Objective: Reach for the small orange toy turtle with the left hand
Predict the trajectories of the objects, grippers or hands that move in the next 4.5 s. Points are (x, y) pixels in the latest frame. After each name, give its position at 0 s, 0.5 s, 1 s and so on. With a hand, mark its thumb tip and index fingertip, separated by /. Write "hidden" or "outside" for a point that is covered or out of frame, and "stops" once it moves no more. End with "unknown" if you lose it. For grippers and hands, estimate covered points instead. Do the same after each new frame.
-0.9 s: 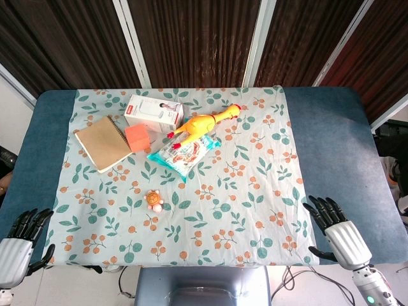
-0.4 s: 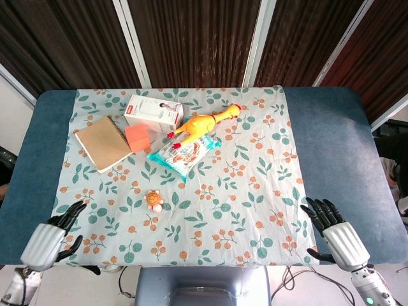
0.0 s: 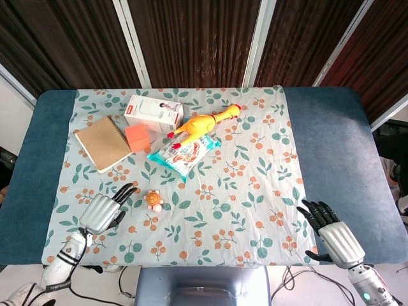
small orange toy turtle: (154, 200) (154, 201) (156, 203) (159, 205) (158, 202) (160, 203) (162, 206) stops
left robot hand: (124, 212)/(136, 188) (139, 212)/(152, 192) (147, 212)/(158, 196) (154, 211)/(163, 197) (153, 206)/(161, 194) (153, 206)/(163, 193) (156, 210)/(165, 196) (158, 210)/(165, 198) (158, 211)/(169, 193) (132, 225)/(144, 199)
right robot hand: (306, 252)/(297, 208) (310, 251)/(302, 206) (311, 250)/(304, 205) (313, 249)/(307, 204) (314, 249)/(307, 203) (313, 250)/(306, 204) (313, 250)/(306, 204) (314, 250)/(307, 204) (313, 253)/(305, 207) (310, 257)/(301, 212)

